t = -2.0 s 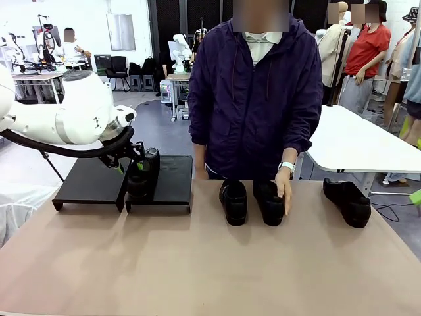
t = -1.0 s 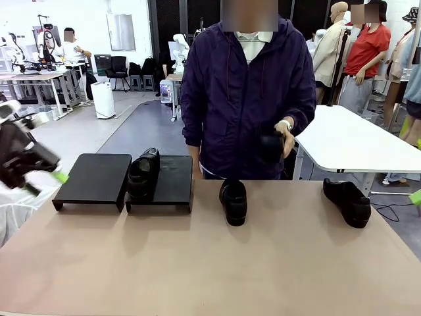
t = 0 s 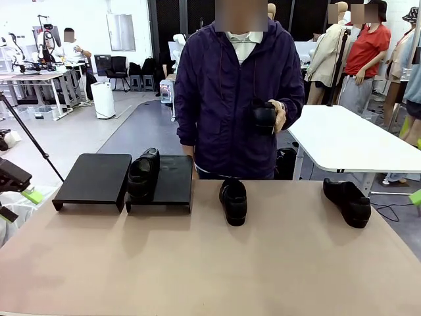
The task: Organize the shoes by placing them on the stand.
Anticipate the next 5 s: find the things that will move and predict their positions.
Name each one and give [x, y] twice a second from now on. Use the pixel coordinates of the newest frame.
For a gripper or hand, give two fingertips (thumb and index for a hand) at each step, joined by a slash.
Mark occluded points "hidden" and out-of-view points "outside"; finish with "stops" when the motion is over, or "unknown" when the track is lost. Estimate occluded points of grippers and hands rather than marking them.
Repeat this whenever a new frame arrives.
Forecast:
black leather shoe: [262, 117] [260, 116] [260, 117] [263, 119] [269, 121] [270, 123] stops
hand on the left: [198, 178]/[193, 186] [194, 177]/[189, 186] [194, 177]/[189, 186] [196, 178]/[192, 186] [202, 177]/[197, 185] [229, 133]/[229, 140] [246, 109]/[253, 111] [253, 105]/[266, 101] [255, 103]/[268, 98] [256, 102]/[269, 97] [255, 105]/[268, 102]
hand on the right: [269, 101]/[276, 132] [267, 100]/[274, 131] [268, 100]/[274, 132] [270, 103]/[277, 134] [277, 105]/[283, 137] [279, 106]/[285, 139] [279, 106]/[285, 139] stops
robot's right gripper: outside/[409, 201] outside/[409, 201] outside/[389, 202] [415, 205]/[378, 201] [405, 202]/[371, 198] [380, 196]/[351, 194] [366, 203]/[339, 201] [377, 198]/[349, 191] [382, 196]/[357, 184] [352, 195]/[329, 188] [354, 199]/[331, 195]

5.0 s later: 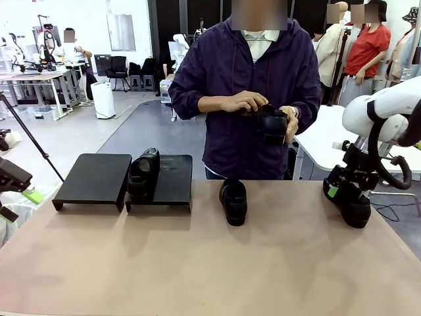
black leather shoe: [348, 202] [348, 202] [348, 202] [347, 202] [354, 201] [394, 194] [409, 210] [409, 214] [384, 245] [331, 276] [267, 284]
hand on the left: [255, 105]/[268, 102] [259, 101]/[271, 97] [257, 105]/[270, 102] [258, 104]/[271, 102] [259, 104]/[272, 101] stops
robot's right gripper: [354, 199]/[331, 195] [353, 198]/[330, 196] [348, 202]/[333, 201] [341, 203]/[339, 203] [345, 200]/[344, 199] [391, 181]/[389, 181] [417, 212]/[415, 211] [415, 210]/[414, 210] [405, 232]/[403, 231] [320, 283]/[318, 283] [248, 286]/[246, 285]

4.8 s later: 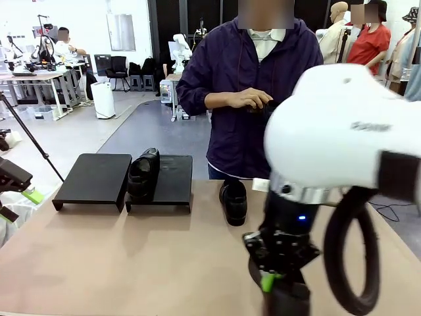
black leather shoe: [277, 120] [277, 119] [276, 117] [276, 117] [279, 118] [278, 119] [276, 120] [276, 122] [273, 119] [268, 117] [264, 117]
black leather shoe: [280, 289] [247, 276] [227, 269] stops
hand on the left: [259, 103]/[272, 99] [260, 100]/[274, 97] [261, 98]/[274, 94] [260, 98]/[273, 94] [259, 101]/[272, 97] [260, 101]/[273, 97] [261, 101]/[274, 97] [255, 101]/[265, 101] [237, 112]/[233, 120] [206, 179]/[199, 185] [198, 178]/[193, 186]
hand on the right: [285, 104]/[290, 137] [286, 102]/[291, 136] [285, 101]/[289, 134] [285, 100]/[290, 134] [286, 102]/[293, 136] [284, 103]/[291, 136] [282, 104]/[289, 137] [282, 105]/[291, 138] [283, 102]/[288, 135] [279, 100]/[282, 133] [274, 100]/[279, 132]
robot's left gripper: [37, 202]/[14, 219] [37, 202]/[14, 219] [37, 202]/[14, 219] [37, 202]/[14, 219] [37, 202]/[14, 219] [37, 202]/[14, 219] [37, 202]/[14, 219] [37, 202]/[14, 219] [37, 202]/[14, 219] [37, 202]/[14, 219] [103, 189]/[76, 195]
robot's right gripper: [274, 290]/[272, 290] [223, 281]/[222, 281] [213, 275]/[211, 275] [217, 280]/[213, 280] [227, 274]/[204, 274] [257, 241]/[217, 234] [360, 240]/[322, 217] [395, 240]/[357, 212] [389, 242]/[351, 215] stops

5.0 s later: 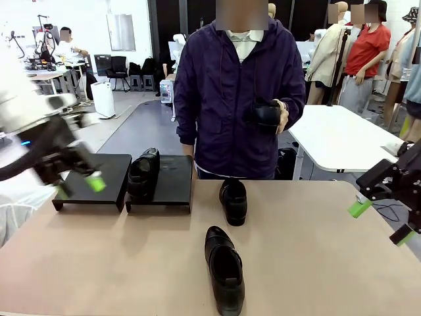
black leather shoe: [264, 117] [264, 116] [266, 130] [269, 155] [270, 179] [268, 196] [267, 200] [266, 202] stops
black leather shoe: [225, 270] [225, 270] [225, 270] [225, 270] [225, 270] [225, 270] [225, 270] [225, 270] [224, 270] [208, 255] [190, 230]
hand on the left: [198, 178]/[193, 186] [197, 177]/[192, 186] [199, 178]/[194, 186] [202, 179]/[197, 187] stops
hand on the right: [274, 100]/[279, 132] [275, 99]/[279, 131] [277, 116]/[281, 144] [280, 144]/[284, 168] [280, 171]/[285, 191] [279, 188]/[284, 208] [278, 194]/[283, 213] [276, 196]/[282, 215] stops
robot's left gripper: [103, 189]/[76, 195] [209, 237]/[179, 229] [195, 217]/[164, 213] [212, 261]/[172, 264] [213, 268]/[175, 276] [226, 274]/[189, 282] [225, 279]/[190, 285] [217, 280]/[198, 283] [209, 279]/[208, 279] [203, 265]/[202, 265] [170, 250]/[168, 250]

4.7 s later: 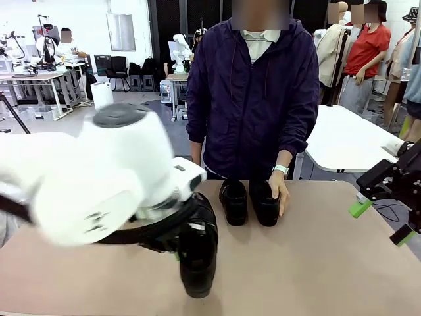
black leather shoe: [198, 244] [185, 221] [172, 198] [164, 169] [166, 165] [185, 153] [176, 158] [178, 166] [180, 172] stops
hand on the left: [205, 179]/[201, 188] [205, 179]/[200, 188] [205, 179]/[200, 188] [205, 179]/[200, 188] [204, 179]/[199, 188] [202, 179]/[197, 188] [199, 178]/[195, 187] [196, 178]/[192, 187] [194, 178]/[189, 186] stops
hand on the right: [275, 198]/[281, 216] [276, 198]/[281, 217] [276, 199]/[282, 217] [276, 198]/[282, 217] [281, 180]/[287, 201] [279, 173]/[284, 178] [277, 179]/[281, 186] [269, 180]/[274, 188] [265, 181]/[270, 189] [266, 182]/[271, 190] [267, 184]/[271, 192]
robot's left gripper: [187, 256]/[186, 256] [170, 250]/[168, 250] [160, 230]/[158, 231] [150, 172]/[149, 173] [155, 175]/[153, 175] [170, 164]/[169, 164] [164, 168]/[163, 168] [169, 178]/[168, 178] [173, 178]/[164, 179] [179, 174]/[158, 177] [181, 152]/[155, 156]

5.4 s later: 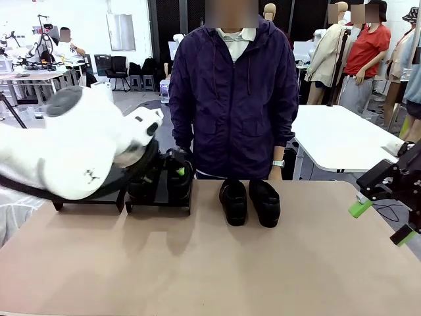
hand on the left: [193, 178]/[189, 187] [199, 179]/[195, 188] [205, 180]/[200, 188] [208, 179]/[203, 188] [212, 179]/[206, 188] stops
hand on the right: [268, 182]/[272, 190] [272, 180]/[279, 186] [276, 179]/[285, 184] [281, 179]/[287, 186] [286, 180]/[290, 188] [286, 179]/[290, 187] [287, 180]/[290, 187] [286, 183]/[290, 190] stops
robot's left gripper: [179, 174]/[151, 180] [83, 171]/[58, 190] [73, 176]/[47, 194] stops
robot's right gripper: [390, 242]/[352, 215] [390, 241]/[352, 214] [390, 241]/[352, 214] [390, 241]/[352, 214] [390, 241]/[352, 214] [338, 213]/[297, 196] [260, 203]/[223, 204] [256, 203]/[221, 204] [250, 189]/[222, 191] [248, 188]/[220, 188] [248, 187]/[222, 186]

